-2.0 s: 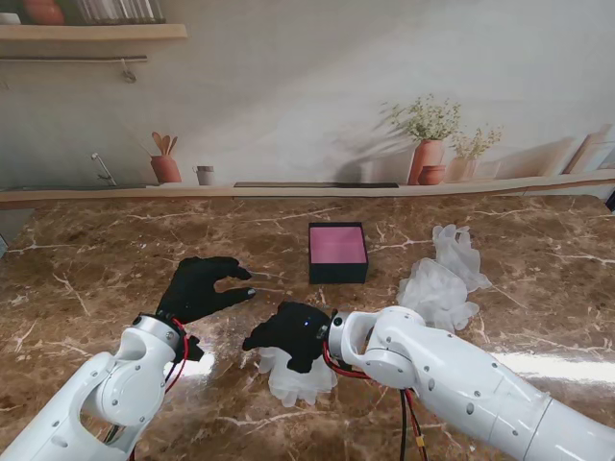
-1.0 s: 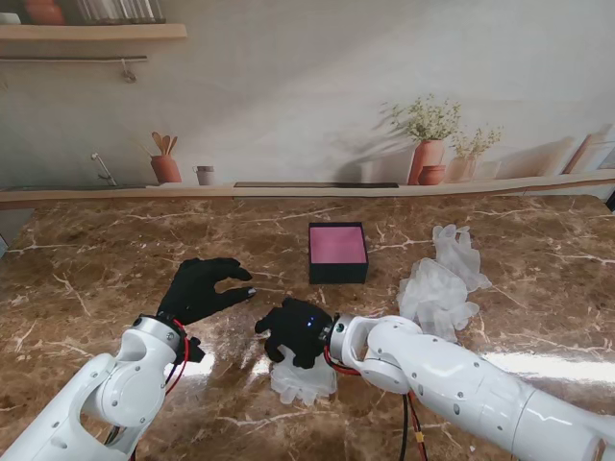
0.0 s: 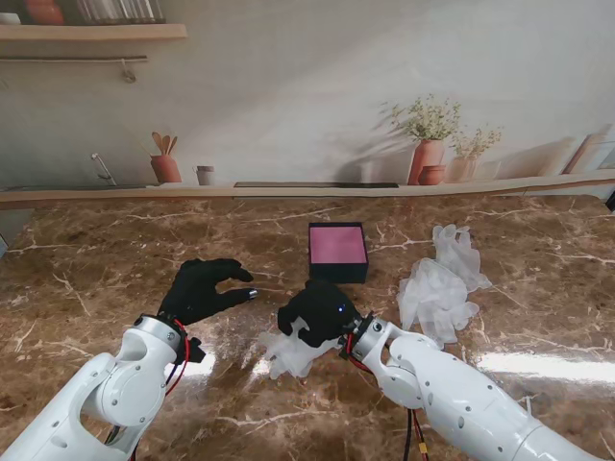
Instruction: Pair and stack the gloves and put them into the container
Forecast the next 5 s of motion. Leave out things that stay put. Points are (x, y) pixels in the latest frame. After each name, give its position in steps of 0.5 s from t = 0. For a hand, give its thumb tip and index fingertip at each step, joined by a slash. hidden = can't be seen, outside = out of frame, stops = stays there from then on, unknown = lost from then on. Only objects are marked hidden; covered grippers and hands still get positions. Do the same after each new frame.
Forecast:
folded pair of translucent gloves: (299, 347) (301, 357) (301, 358) (300, 358) (302, 357) (304, 357) (312, 313) (331, 251) (340, 242) (338, 244) (334, 244)
right robot hand: (301, 333)/(288, 333) (318, 359)/(306, 355) (304, 370)/(297, 350) (304, 366)/(276, 332) (309, 363)/(288, 335) (314, 360)/(299, 338) (325, 315)/(313, 295) (344, 251)/(332, 233) (350, 240)/(336, 224) (344, 242)/(329, 226) (340, 241)/(325, 225)

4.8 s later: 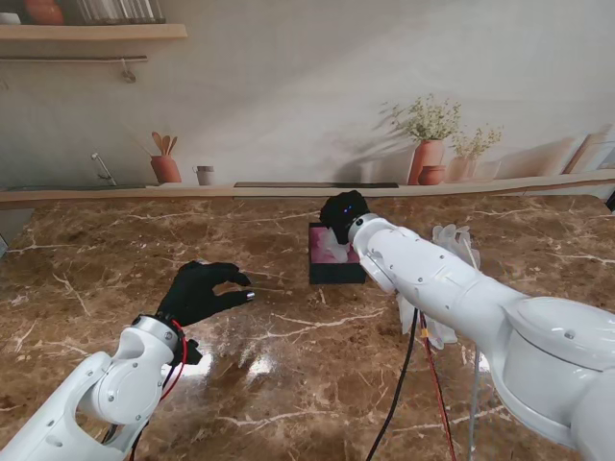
folded pair of translucent gloves: (335, 244) (332, 244) (330, 248) (331, 249) (332, 250) (332, 251) (332, 254) stops
right robot hand: (341, 241)/(326, 226) (338, 241)/(324, 225) (328, 253)/(318, 232) (328, 255)/(318, 233) (333, 249)/(323, 232) (334, 250)/(322, 235) (332, 257)/(320, 244) (327, 259)/(319, 248) (325, 260)/(318, 249) (325, 262)/(316, 253) (325, 263)/(315, 256)

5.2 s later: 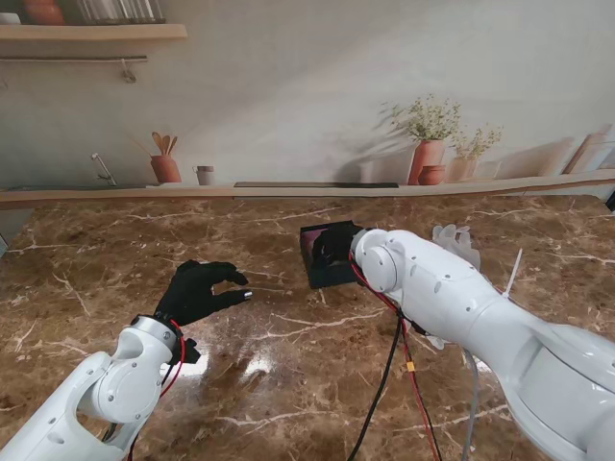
translucent white glove: hidden hidden (437, 293) (437, 293) (437, 293) (437, 292) (427, 288) (396, 281) (362, 288) (328, 298) (321, 301)
left robot hand: (252, 294)/(248, 281) (251, 293)/(247, 281) (257, 289)/(256, 274) (265, 290)/(265, 272) (266, 290)/(265, 272) (266, 290)/(264, 272) (265, 290)/(265, 272) (269, 295)/(273, 271) (294, 324)/(302, 278) (310, 319)/(306, 278) (305, 307)/(299, 287)
right robot hand: (325, 263)/(315, 256) (316, 248)/(314, 238) (340, 233)/(344, 218) (403, 294)/(406, 270) (430, 320)/(433, 283) (433, 298)/(436, 278) (427, 277)/(432, 266) (401, 259)/(409, 247) (361, 272)/(369, 257) (325, 282)/(331, 265) (326, 281)/(330, 264)

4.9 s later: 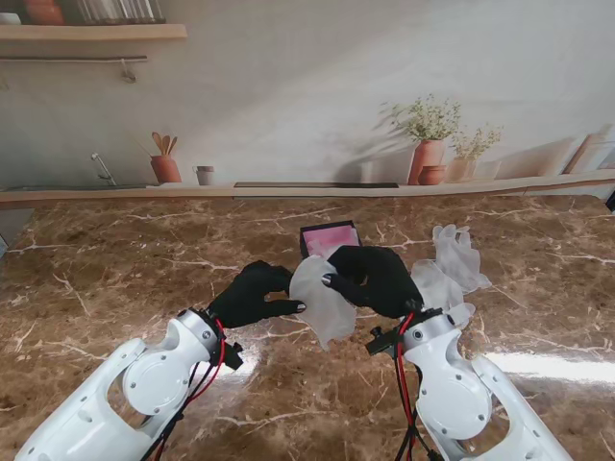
translucent white glove: (322, 299) (315, 312) (306, 314) (316, 315) (332, 340) (332, 348) (325, 345) (320, 352) (318, 378) (304, 401) (298, 398)
left robot hand: (306, 306)/(299, 285) (304, 304)/(298, 290) (303, 291)/(292, 282) (308, 292)/(297, 283) (294, 295)/(293, 285) (284, 328)/(300, 277) (289, 343)/(309, 295) (297, 327)/(298, 315) (289, 346)/(291, 338) (283, 367)/(285, 360) (286, 357)/(286, 351)
right robot hand: (324, 279)/(329, 262) (336, 300)/(337, 273) (340, 336)/(340, 282) (334, 330)/(330, 300) (335, 322)/(331, 304) (335, 320)/(331, 303) (325, 320)/(326, 304) (316, 329)/(325, 314) (322, 361)/(331, 344) (314, 381)/(321, 368) (311, 366)/(317, 354)

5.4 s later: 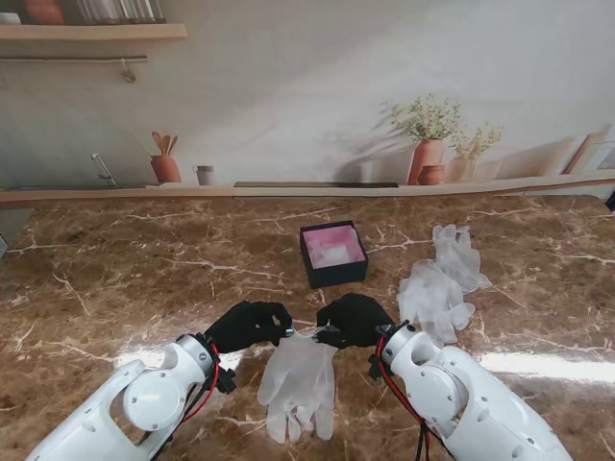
translucent white glove: (299, 383) (303, 372) (305, 367) stops
translucent white glove: (434, 303) (434, 303) (434, 303) (434, 303) (434, 303) (434, 303) (434, 303) (434, 303) (434, 297) (431, 287) (402, 284)
left robot hand: (292, 332)/(290, 325) (293, 322)/(292, 313) (293, 318)/(291, 308) (278, 311)/(277, 300) (274, 297)/(270, 276) (275, 287)/(272, 261) (276, 282)/(274, 253) (275, 280)/(273, 252) (275, 280)/(273, 253) (276, 280)/(274, 255) (289, 281)/(290, 265)
right robot hand: (314, 336)/(319, 324) (320, 323)/(323, 310) (323, 316)/(325, 304) (334, 309)/(342, 296) (374, 292)/(383, 274) (421, 278)/(430, 255) (442, 279)/(451, 255) (434, 289)/(446, 262) (434, 281)/(441, 262) (434, 266)/(438, 256) (407, 266)/(410, 256)

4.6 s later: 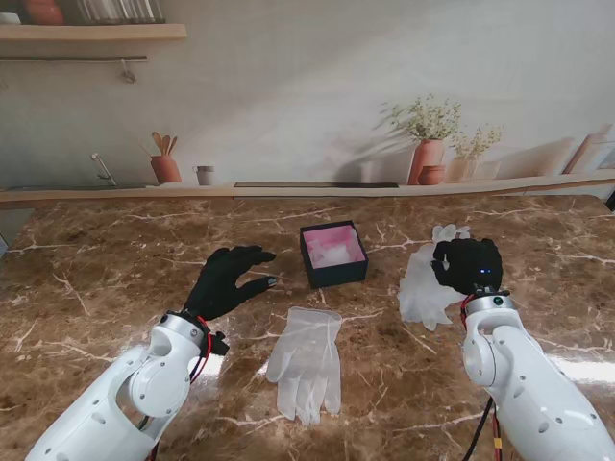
translucent white glove: (430, 285) (396, 283) (348, 293) (318, 315) (308, 330) (308, 342) stops
left robot hand: (277, 280)/(275, 255) (291, 281)/(293, 267) (283, 276)/(294, 266) (283, 285)/(295, 248) (284, 301)/(308, 268) (290, 310)/(309, 291) (296, 310)/(312, 298) (294, 306)/(307, 295) (293, 293)/(300, 286) (303, 295)/(304, 287) (312, 300)/(310, 289)
right robot hand: (433, 264)/(437, 255) (402, 266)/(405, 256) (357, 278)/(361, 266) (326, 299)/(326, 283) (318, 307)/(316, 293) (318, 308)/(315, 297) (318, 316)/(313, 301) (335, 308)/(328, 286) (318, 326)/(334, 296) (311, 325)/(326, 297) (316, 321)/(325, 299)

